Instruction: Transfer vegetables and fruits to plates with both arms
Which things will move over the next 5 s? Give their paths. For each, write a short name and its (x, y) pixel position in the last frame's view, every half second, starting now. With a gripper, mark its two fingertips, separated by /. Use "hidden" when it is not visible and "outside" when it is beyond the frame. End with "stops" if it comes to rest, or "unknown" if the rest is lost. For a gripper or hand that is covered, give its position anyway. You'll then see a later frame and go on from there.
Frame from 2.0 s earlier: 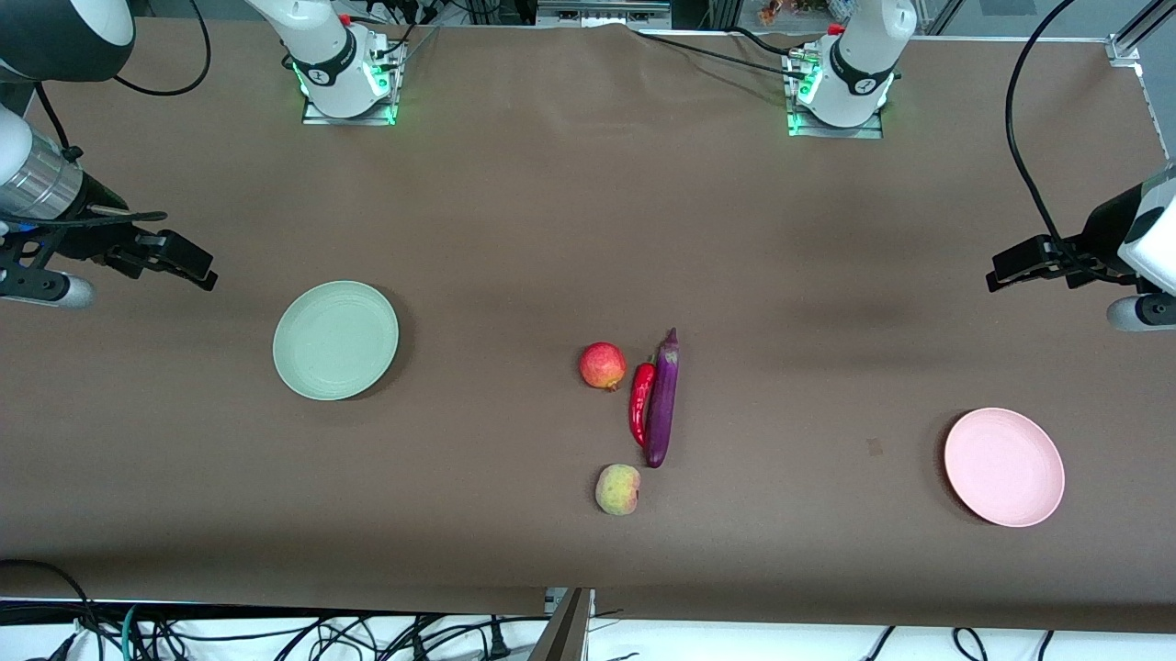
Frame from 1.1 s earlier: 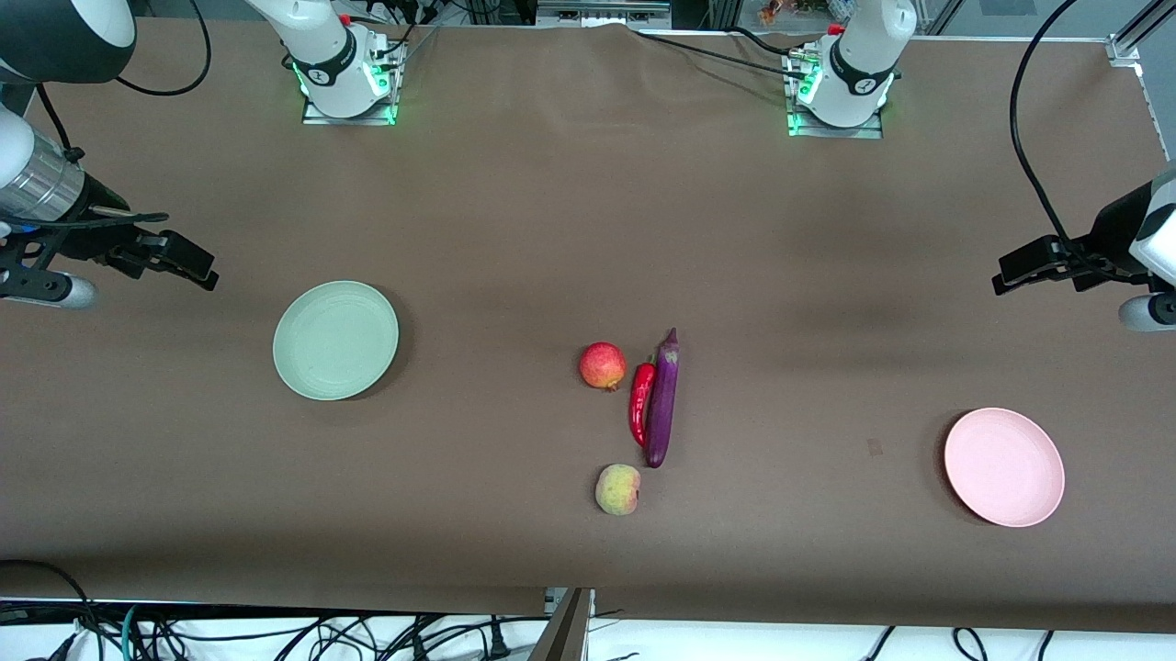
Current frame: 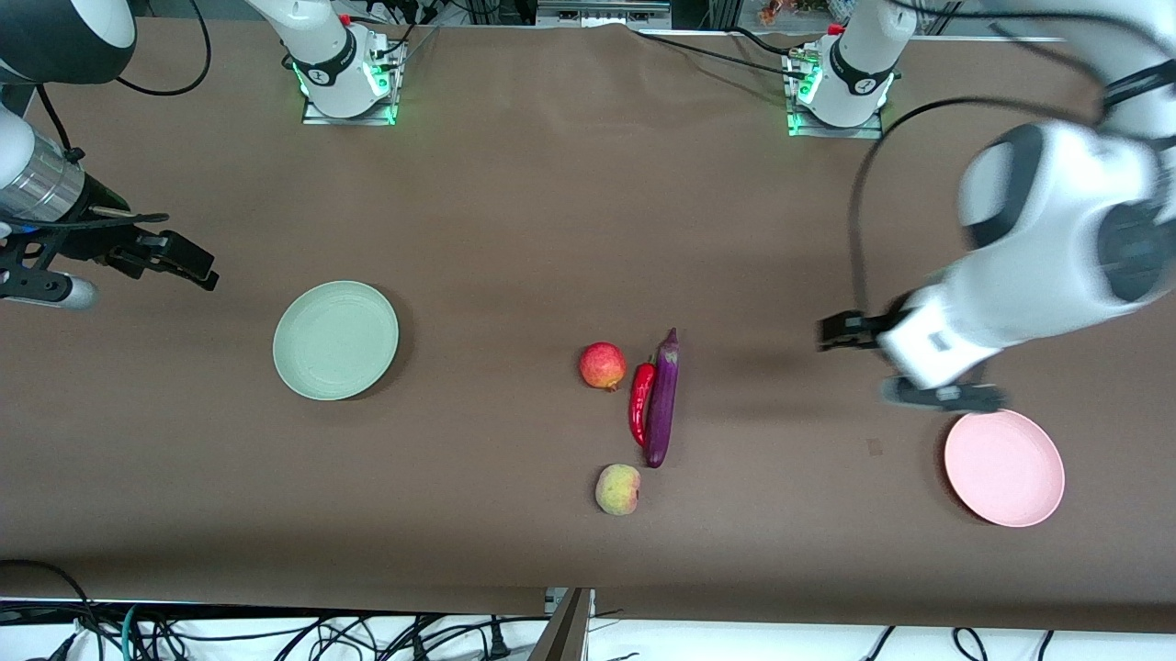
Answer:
purple eggplant: (663, 398) (663, 398) (663, 398) (663, 398) (663, 398) (673, 404) (696, 419) (719, 433) (778, 444) (896, 461) (968, 457)
robot's left gripper: (829, 344)/(892, 351) (699, 360)/(754, 375) (672, 389)/(724, 404) (658, 401)/(706, 417) (658, 401)/(706, 417) (652, 395)/(697, 411) (661, 397)/(686, 406) (691, 421)/(709, 426) (761, 437)/(780, 440) (881, 454)/(901, 460) (956, 448)/(976, 455)
robot's right gripper: (144, 273)/(211, 284) (145, 273)/(211, 284) (141, 273)/(207, 284) (141, 273)/(206, 284) (140, 273)/(206, 285) (140, 273)/(206, 285) (140, 274)/(205, 285) (172, 289)/(237, 298) (271, 316)/(328, 322) (424, 321)/(476, 331) (554, 325)/(602, 326)

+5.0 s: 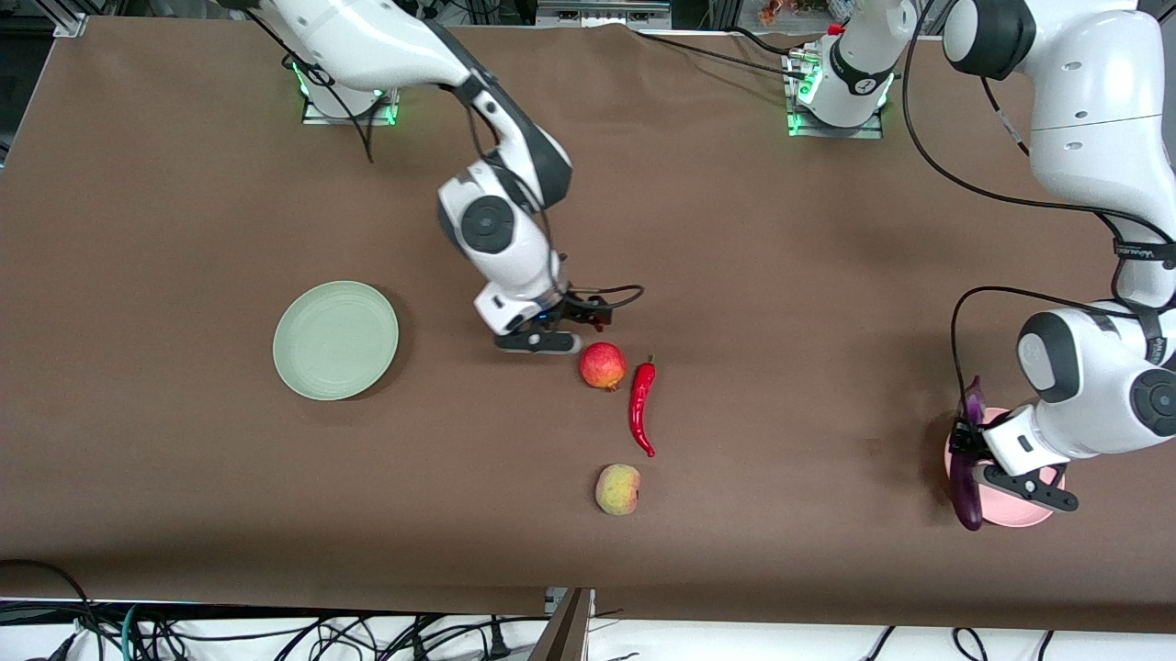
purple eggplant: (967, 457) (990, 454) stops
red pomegranate: (603, 365) (603, 365) (603, 365) (585, 374) (547, 391) (417, 388) (346, 370) (362, 352) hidden (371, 349) (371, 349)
red chili pepper: (641, 406) (641, 406) (641, 406) (641, 406) (641, 406) (641, 406) (641, 406) (641, 406) (641, 406) (641, 406) (696, 424)
robot's left gripper: (954, 448)/(974, 456) (977, 445)/(996, 451) (981, 451)/(1001, 457) (976, 453)/(1013, 466) (960, 454)/(1012, 474) (874, 445)/(918, 469) (760, 425)/(805, 440) (669, 384)/(717, 395) (630, 369)/(678, 379) (619, 379)/(664, 389) (652, 397)/(671, 400)
robot's right gripper: (551, 325)/(599, 327) (575, 333)/(621, 335) (577, 359)/(624, 360) (585, 367)/(626, 367) (554, 387)/(595, 390) (395, 400)/(442, 397) (287, 361)/(332, 354) (301, 347)/(353, 343) (417, 376)/(466, 384) (480, 414)/(525, 425) (486, 421)/(531, 432)

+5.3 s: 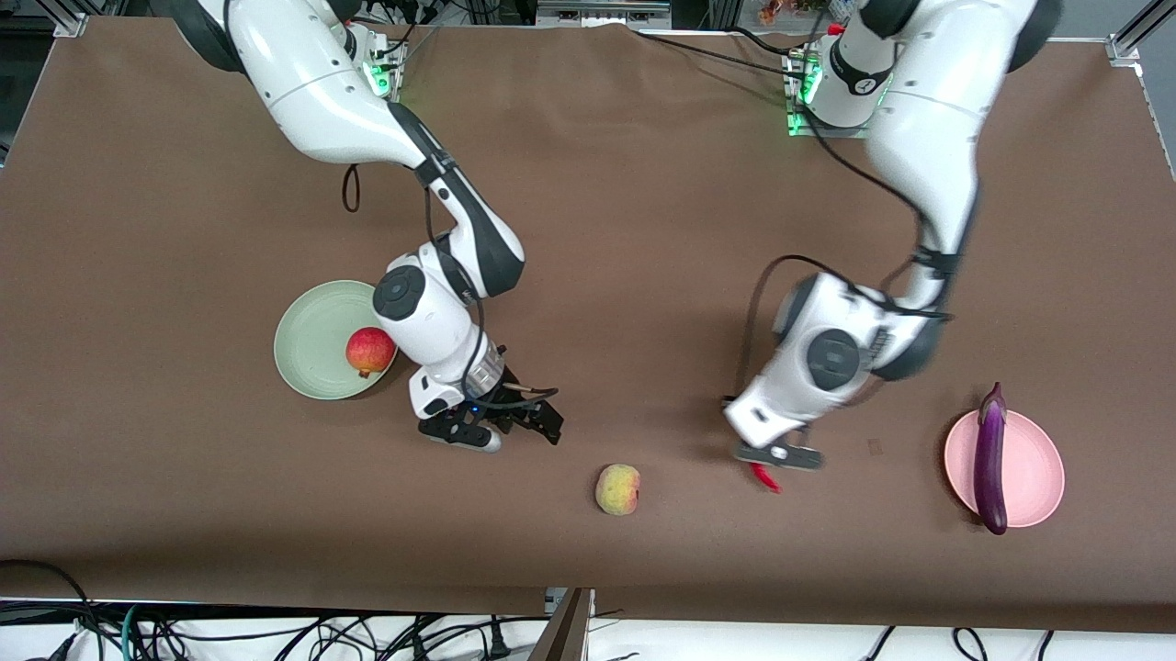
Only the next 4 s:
red chili pepper: (755, 444) (907, 469) (982, 477) (1022, 476) (1029, 476) (1023, 477) stops
robot's left gripper: (738, 421)/(754, 423) (896, 440)/(912, 445) (980, 440)/(997, 448) (1027, 442)/(1045, 450) (1027, 450)/(1052, 462) (1012, 443)/(1070, 470) (984, 435)/(1036, 457) (956, 435)/(1008, 448) (924, 428)/(978, 440)
robot's right gripper: (509, 430)/(553, 439) (563, 447)/(607, 448) (571, 466)/(618, 455) (584, 460)/(629, 441) (585, 462)/(629, 442) (600, 465)/(628, 453) (617, 462)/(617, 462) (623, 452)/(647, 440) (537, 407)/(594, 383)

